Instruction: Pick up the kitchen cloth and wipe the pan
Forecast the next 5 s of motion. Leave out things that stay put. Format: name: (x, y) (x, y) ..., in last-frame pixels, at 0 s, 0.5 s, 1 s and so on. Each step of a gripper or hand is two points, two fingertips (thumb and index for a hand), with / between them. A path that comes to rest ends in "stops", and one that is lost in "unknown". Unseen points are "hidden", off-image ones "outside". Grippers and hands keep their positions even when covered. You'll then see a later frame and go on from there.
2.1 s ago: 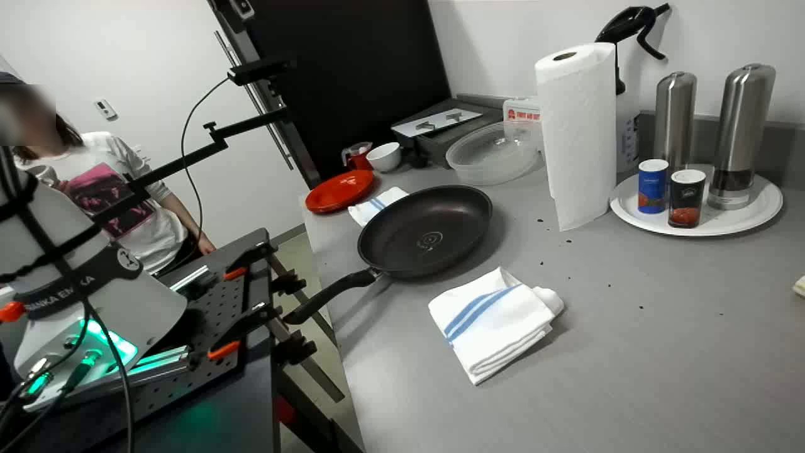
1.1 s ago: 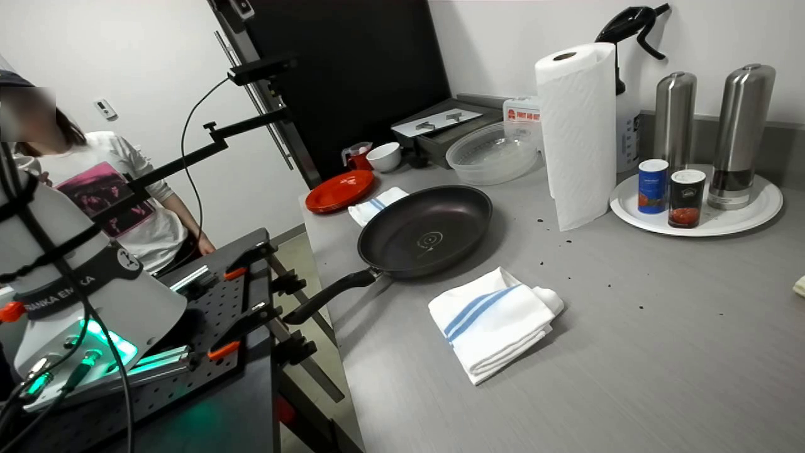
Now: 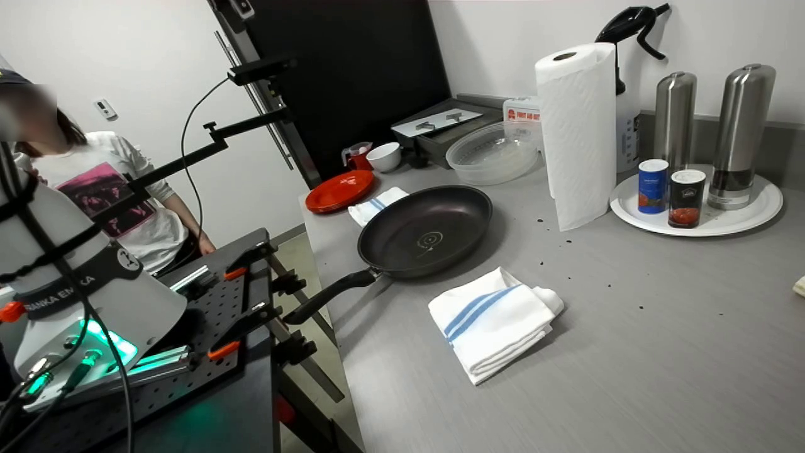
gripper: (251, 15)/(244, 30) (261, 36)/(257, 47) (298, 84)/(300, 82) (343, 130)/(352, 116) (383, 172)/(397, 149) (411, 215)/(432, 185) (442, 239)/(460, 207) (452, 280)/(472, 245) (459, 294)/(479, 259) stops

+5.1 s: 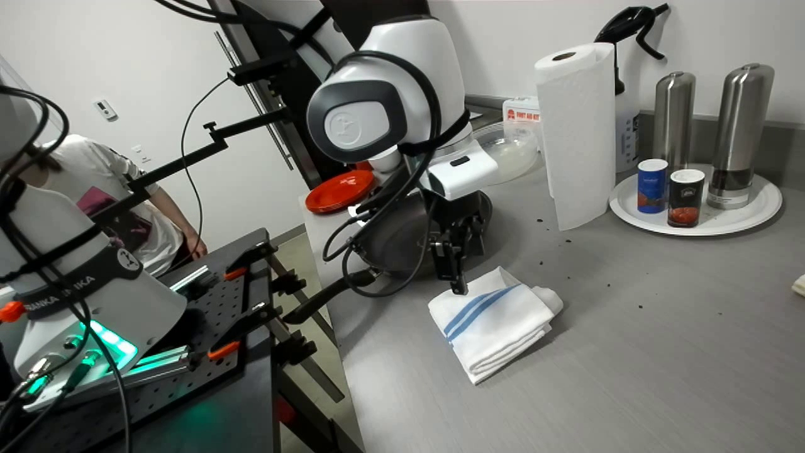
white cloth with blue stripes: (493, 322) (493, 322) (493, 322) (493, 322) (494, 321) (496, 318) (500, 299) (505, 268) (511, 237) (479, 208) (450, 213)
gripper: (463, 293)/(478, 257) (461, 302)/(477, 265) (474, 307)/(489, 270) (481, 321)/(496, 284) (486, 330)/(498, 299) (496, 320)/(500, 311) (497, 318)/(500, 312) (505, 301)/(507, 295) (512, 239)/(513, 234) (481, 199)/(480, 196) (451, 211)/(450, 208)

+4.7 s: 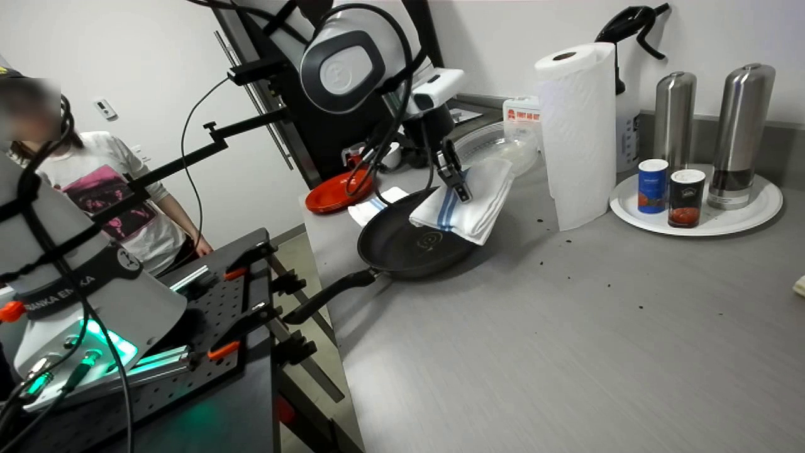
white cloth with blue stripes: (465, 203) (443, 218) (439, 228) (437, 236) (436, 238) (435, 241) (428, 237) (418, 229) (411, 223) (417, 220) (419, 211)
white drinking cup: hidden (73, 198) (83, 204) (94, 208) (104, 206) (115, 205) (123, 201) (129, 196) (128, 189) (111, 182) (92, 171)
human hand on the left: outside (89, 196)/(82, 206) (94, 199)/(86, 209) (103, 202)/(93, 212) (117, 203)/(103, 216) (132, 203)/(113, 219) (142, 200)/(122, 216) (147, 193)/(130, 208) (148, 186)/(132, 200) (123, 174)/(118, 190) (94, 165)/(108, 169)
gripper: (468, 200)/(468, 196) (445, 216)/(445, 213) (437, 231)/(437, 228) (443, 241)/(443, 238) (447, 247)/(448, 244) (442, 251)/(443, 249) (435, 243)/(436, 240) (421, 232)/(421, 229) (414, 228)/(414, 225) (419, 223)/(419, 220) (420, 210)/(420, 207)

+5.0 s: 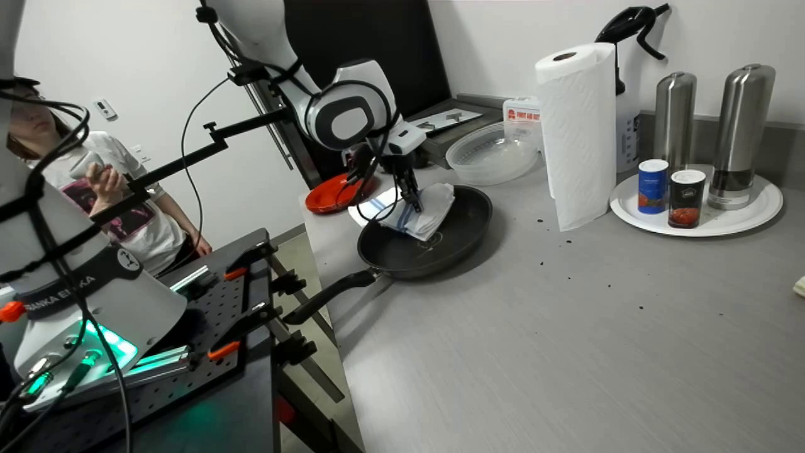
white cloth with blue stripes: (419, 211) (446, 187) (486, 179) (503, 207) (507, 246) (509, 287) (518, 296) (521, 301) stops
white drinking cup: (92, 171) (47, 169) hidden hidden hidden hidden hidden hidden hidden hidden hidden
human hand on the left: (94, 165)/(108, 169) (57, 169)/(65, 176) outside outside outside outside outside outside outside outside outside
gripper: (420, 210)/(420, 207) (447, 187)/(447, 184) (488, 180)/(488, 177) (507, 207)/(507, 204) (497, 253)/(498, 249) (506, 284)/(508, 279) (519, 294)/(521, 289) (515, 304)/(521, 288) (499, 276)/(506, 248) (462, 224)/(462, 201) (403, 203)/(400, 187)

